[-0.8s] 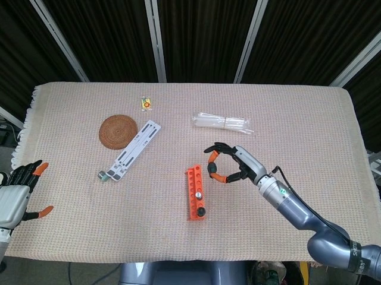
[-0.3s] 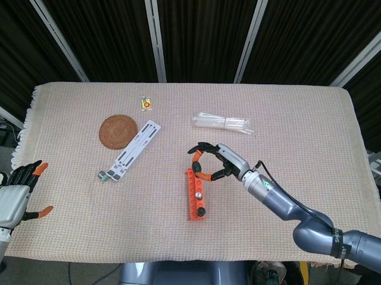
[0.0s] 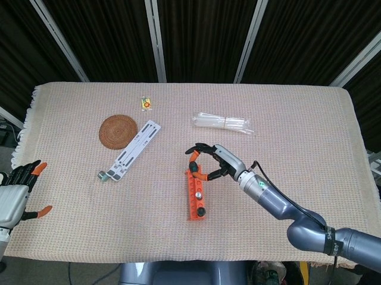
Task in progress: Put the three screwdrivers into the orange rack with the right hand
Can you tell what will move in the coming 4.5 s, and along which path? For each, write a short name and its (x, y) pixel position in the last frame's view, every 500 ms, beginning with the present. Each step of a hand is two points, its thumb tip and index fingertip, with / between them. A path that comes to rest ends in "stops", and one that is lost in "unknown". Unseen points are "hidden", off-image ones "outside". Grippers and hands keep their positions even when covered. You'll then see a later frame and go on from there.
dark green screwdriver: (193, 168) (193, 167) (194, 166) (196, 169) (197, 174) (198, 179) (199, 177) stops
left robot hand: (51, 207)/(46, 164) (51, 207)/(46, 164) (51, 207)/(46, 164) (51, 207)/(46, 164) (51, 208)/(46, 164) (51, 208)/(46, 164) (51, 208)/(45, 164) (51, 207)/(45, 164) (49, 204)/(40, 162) (46, 203)/(35, 162)
right robot hand: (193, 173)/(191, 161) (192, 172)/(191, 160) (194, 172)/(192, 159) (196, 174)/(194, 162) (196, 179)/(195, 167) (196, 185)/(195, 172) (196, 185)/(193, 168) (197, 183)/(191, 161) (224, 163)/(219, 141) (279, 166)/(276, 140)

